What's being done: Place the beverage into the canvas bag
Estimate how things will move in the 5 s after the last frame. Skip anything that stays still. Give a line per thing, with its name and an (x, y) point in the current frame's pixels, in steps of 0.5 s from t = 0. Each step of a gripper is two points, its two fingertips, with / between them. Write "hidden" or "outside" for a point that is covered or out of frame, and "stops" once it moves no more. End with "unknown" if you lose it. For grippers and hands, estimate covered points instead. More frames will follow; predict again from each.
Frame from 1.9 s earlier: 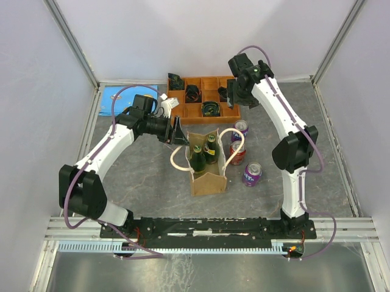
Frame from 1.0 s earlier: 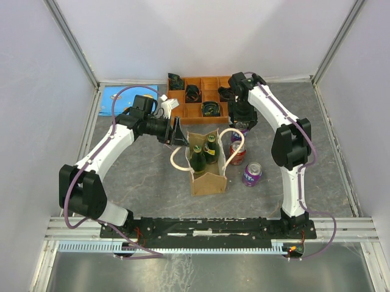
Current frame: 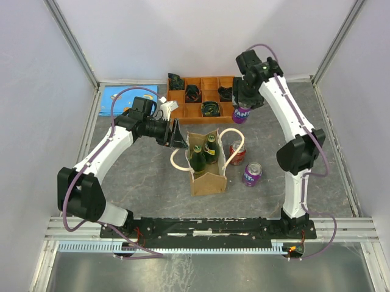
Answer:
purple soda can: (241, 113) (240, 105) (216, 146) (216, 155) (215, 161) (213, 166) stops
robot's right gripper: (237, 108)/(252, 108) (237, 97)/(254, 99) (213, 137)/(229, 135) (212, 149)/(228, 146) (209, 156)/(224, 152) (209, 163)/(223, 158) (209, 162)/(223, 157) (208, 163)/(222, 159) (208, 162)/(222, 157) (209, 162)/(223, 157) (205, 162)/(220, 156)

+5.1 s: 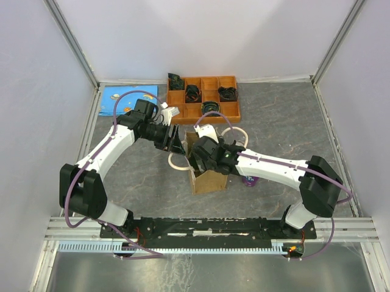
red soda can: hidden hidden hidden (237, 153) (237, 153) (237, 153) (237, 153) (239, 153) (248, 146) (255, 116) (232, 125)
robot's left gripper: (178, 151)/(185, 153) (178, 151)/(185, 153) (178, 151)/(185, 153) (179, 140)/(187, 143) (179, 143)/(186, 146) (178, 146)/(186, 148) stops
robot's right gripper: (204, 162)/(220, 155) (204, 159)/(221, 152) (202, 134)/(223, 128) (246, 119)/(267, 120) (242, 142)/(261, 145) (233, 141)/(251, 146) (230, 149)/(248, 152) (232, 151)/(247, 154) (240, 144)/(256, 145) (254, 111)/(271, 115) (217, 119)/(234, 120)

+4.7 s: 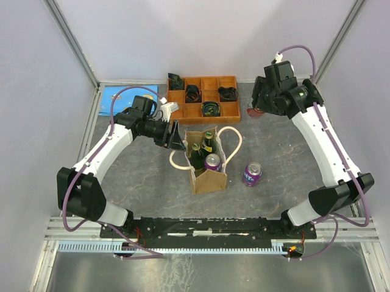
red soda can: (257, 107) (221, 132) (199, 149) (200, 153) (200, 157) (201, 157) (202, 156) (201, 164) (200, 169) stops
robot's right gripper: (251, 105)/(268, 109) (206, 130)/(222, 129) (192, 155)/(209, 152) (191, 159)/(208, 156) (193, 159)/(211, 156) (194, 159)/(211, 157) (197, 159)/(214, 156) (196, 167)/(212, 164) (191, 173)/(207, 169) (189, 178)/(205, 173) (192, 174)/(209, 170)

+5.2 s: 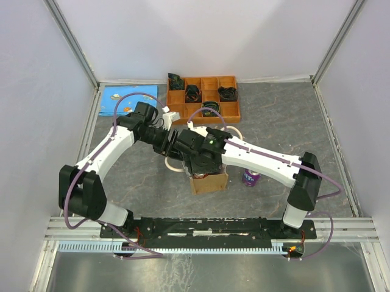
robot's left gripper: (176, 156)/(183, 159) (174, 162)/(179, 166) (172, 166)/(176, 171) (172, 166)/(176, 171) (172, 166)/(176, 171) (172, 166)/(176, 171) (172, 166)/(176, 171) (173, 166)/(177, 171) (173, 152)/(178, 159) (194, 155)/(194, 174) (197, 170)/(197, 187)
robot's right gripper: (193, 173)/(209, 170) (193, 169)/(210, 167) (195, 167)/(211, 165) (193, 173)/(208, 172) (191, 176)/(206, 174) (191, 176)/(207, 174) (188, 176)/(205, 172) (187, 171)/(206, 167) (216, 145)/(237, 145) (253, 168)/(274, 172) (249, 165)/(269, 171)

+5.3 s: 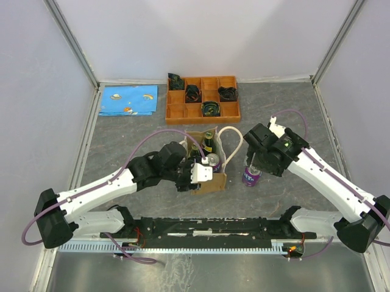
purple soda can: (252, 174) (252, 174) (252, 174) (252, 174) (254, 169) (262, 156) (249, 129) (226, 147) (213, 167) (216, 172) (216, 172)
robot's left gripper: (199, 171)/(198, 186) (201, 184)/(199, 199) (202, 185)/(200, 201) (202, 186)/(199, 201) stops
robot's right gripper: (249, 165)/(269, 171) (246, 165)/(266, 171) (240, 167)/(259, 173) (245, 167)/(265, 172) (245, 171)/(261, 175) (254, 163)/(270, 168) (245, 122)/(262, 127) (208, 140)/(225, 140) (207, 164)/(224, 162) (210, 170)/(227, 168) (210, 171)/(227, 168)

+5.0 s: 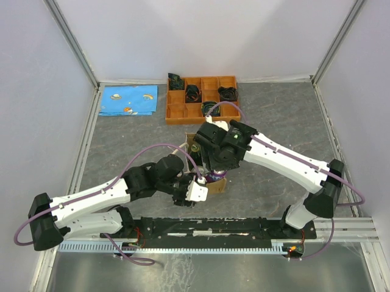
robot's left gripper: (201, 187)/(197, 203) (201, 187)/(198, 203) (201, 187)/(198, 203) (201, 187)/(197, 203) (201, 187)/(197, 203) (201, 187)/(197, 203) (201, 187)/(197, 203) (200, 187)/(197, 203) (201, 187)/(197, 203) (200, 187)/(197, 203) (207, 174)/(204, 193)
robot's right gripper: (210, 171)/(227, 168) (211, 170)/(228, 167) (210, 176)/(227, 172) (209, 178)/(225, 173) (209, 179)/(225, 174) (207, 179)/(226, 174) (210, 178)/(224, 174) (213, 170)/(217, 169) (217, 178)/(218, 178) (217, 180)/(218, 180) (211, 158)/(219, 156)

